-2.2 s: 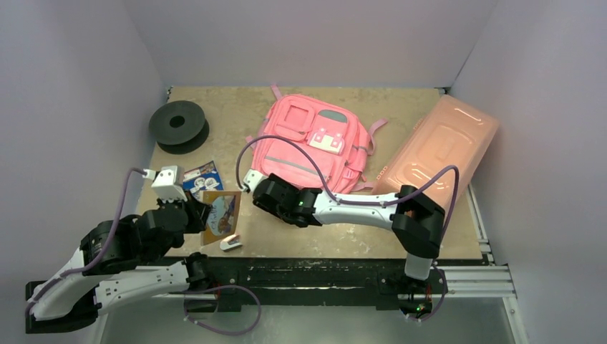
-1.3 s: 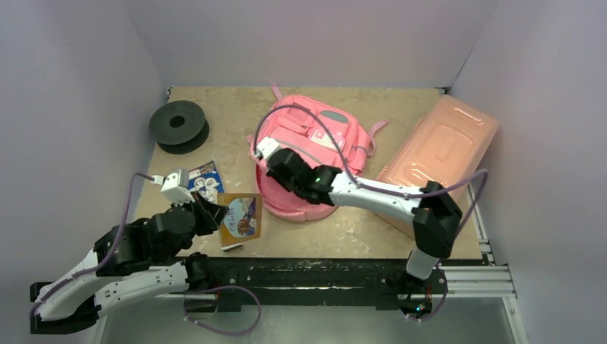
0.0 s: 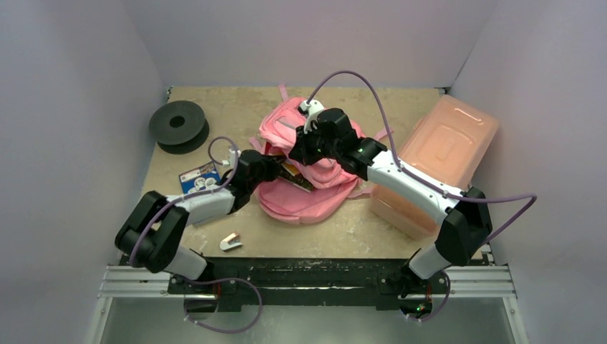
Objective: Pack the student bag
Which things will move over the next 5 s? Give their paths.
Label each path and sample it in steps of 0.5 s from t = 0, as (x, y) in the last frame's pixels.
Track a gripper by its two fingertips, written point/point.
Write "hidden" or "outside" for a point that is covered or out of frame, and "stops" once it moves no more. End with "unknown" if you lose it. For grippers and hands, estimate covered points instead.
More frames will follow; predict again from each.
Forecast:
pink backpack: (311, 162) (311, 162) (311, 161) (312, 160) (313, 159) (314, 158) (317, 156) (328, 151) stops
blue paperback book: (203, 190) (206, 194) (206, 192) (204, 191) (201, 191) (202, 190) (219, 188) (228, 189) (228, 187) (228, 180) (228, 173)
robot's left gripper: (284, 156)/(284, 156) (282, 170)/(288, 156) (240, 193)/(251, 184) (184, 213)/(207, 203) (181, 222)/(204, 212) (182, 225)/(204, 215) (198, 211)/(225, 197) (213, 225)/(232, 206) (226, 217)/(241, 199) (228, 207)/(239, 192) (230, 206)/(235, 195)
robot's right gripper: (289, 155)/(289, 155) (291, 152)/(291, 152) (285, 167)/(293, 162) (235, 192)/(256, 177) (210, 202)/(228, 198) (220, 196)/(220, 196) (244, 186)/(244, 186) (247, 186)/(260, 179) (252, 187)/(253, 187) (252, 181)/(252, 181) (252, 180)/(252, 180)

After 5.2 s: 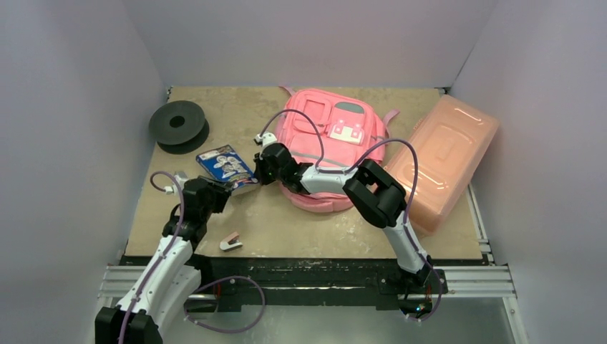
blue paperback book: (229, 169) (230, 159) (229, 166) (231, 173) (231, 178) (252, 168) (272, 179) (277, 189) (269, 187) (222, 198) (197, 210)
robot's left gripper: (229, 192)/(232, 184) (233, 177)/(235, 172) (231, 184)/(234, 179) (228, 193)/(231, 188) (230, 193)/(232, 189) (222, 190)/(233, 173) (217, 200)/(237, 197) (231, 208)/(248, 209) (254, 203)/(256, 207) (202, 210)/(205, 208) (197, 225)/(200, 222)
robot's right gripper: (253, 177)/(253, 177) (252, 187)/(253, 186) (253, 209)/(266, 195) (229, 202)/(246, 180) (232, 198)/(242, 188) (249, 186)/(254, 182) (282, 178)/(284, 175) (289, 186)/(288, 184) (291, 188)/(288, 186) (289, 155)/(308, 144) (304, 207)/(316, 191)

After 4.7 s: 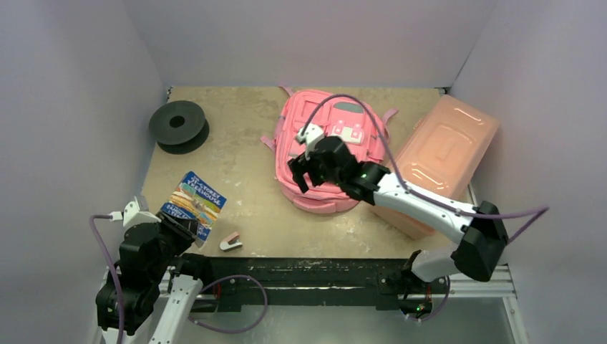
pink backpack: (331, 149) (331, 149) (331, 150) (330, 153) (328, 155) (325, 157) (321, 158) (320, 158) (318, 158) (316, 157) (308, 158)
blue paperback book: (193, 208) (200, 211) (213, 209) (235, 196) (257, 184) (276, 175) (295, 169) (298, 166) (295, 167) (295, 169) hidden
robot's left gripper: (193, 224)/(197, 221) (200, 226)/(204, 223) (207, 227)/(211, 225) (227, 222)/(230, 220) (250, 201)/(251, 198) (276, 188)/(277, 185) (299, 164)/(303, 157) (263, 187)/(279, 172) (216, 240)/(236, 222) (227, 230)/(248, 215) (271, 204)/(289, 191)
robot's right gripper: (293, 178)/(313, 163) (311, 199)/(319, 189) (312, 194)/(321, 183) (316, 180)/(316, 180) (314, 157)/(314, 157) (301, 154)/(301, 154) (300, 154)/(301, 154) (300, 156)/(300, 156) (298, 167)/(298, 167) (287, 192)/(295, 185) (305, 183)/(327, 169)

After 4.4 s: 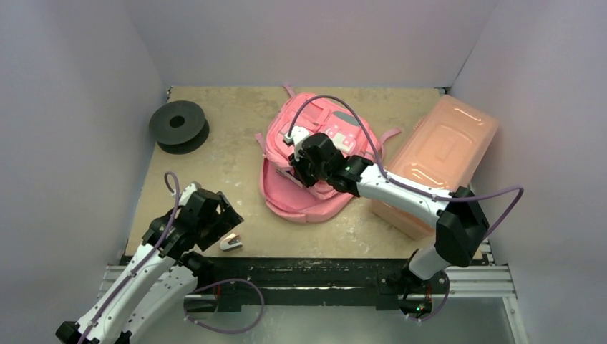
pink backpack: (318, 157) (310, 158) (303, 158) (294, 158) (284, 158) (274, 157) (269, 157) (268, 157) (281, 159) stops
robot's left gripper: (220, 237)/(241, 221) (265, 207)/(282, 194) (258, 169)/(258, 169) (240, 175)/(240, 175) (239, 170)/(239, 170) (240, 169)/(240, 169) (241, 168)/(241, 168) (242, 168)/(242, 168) (243, 171)/(243, 171) (242, 176)/(242, 176) (241, 178)/(241, 178)
robot's right gripper: (294, 177)/(295, 176) (298, 195)/(317, 180) (318, 185)/(332, 178) (306, 180)/(314, 175) (316, 170)/(333, 162) (317, 169)/(326, 164) (321, 172)/(325, 169) (319, 173)/(319, 173) (321, 189)/(321, 189) (321, 200)/(327, 196) (317, 201)/(326, 194)

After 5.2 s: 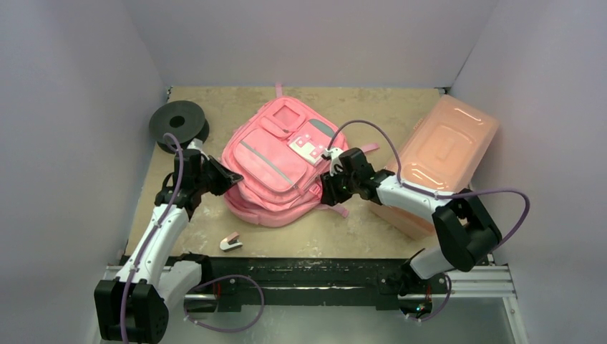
robot's left gripper: (241, 178)/(241, 178) (242, 178)/(242, 178) (243, 180)/(243, 180) (244, 181)/(244, 181) (245, 185)/(245, 185) (243, 187)/(243, 187) (240, 193)/(249, 185) (252, 195)/(264, 191) (304, 196)/(314, 195) (320, 187)/(323, 187) (323, 188)/(323, 188)
robot's right gripper: (321, 201)/(328, 197) (321, 189)/(332, 190) (322, 190)/(327, 192) (322, 190)/(327, 192) (326, 188)/(327, 188) (324, 186)/(324, 186) (317, 183)/(317, 183) stops

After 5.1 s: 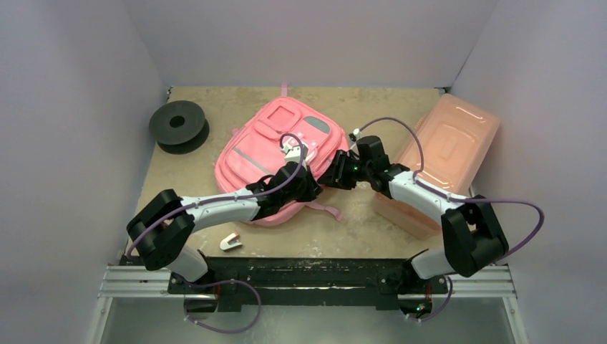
pink backpack: (281, 160) (279, 160) (277, 155) (277, 153) (279, 154) (280, 156) (281, 153) (283, 150) (284, 148) (284, 148) (290, 151)
robot's left gripper: (321, 189)/(321, 189) (318, 193)/(318, 193) (301, 201)/(301, 201) (298, 205)/(298, 205) (304, 202)/(304, 202) (307, 204)/(307, 204) (273, 201)/(273, 201) (272, 201)/(272, 201) (272, 201)/(272, 201) (271, 196)/(271, 196) (248, 187)/(248, 187)
robot's right gripper: (318, 181)/(324, 184) (321, 169)/(332, 173) (324, 154)/(328, 156) (317, 149)/(338, 150) (302, 189)/(320, 191) (303, 185)/(308, 186) (332, 163)/(332, 163) (298, 188)/(310, 171) (285, 206)/(289, 186) (290, 190)/(290, 190) (307, 191)/(307, 191)

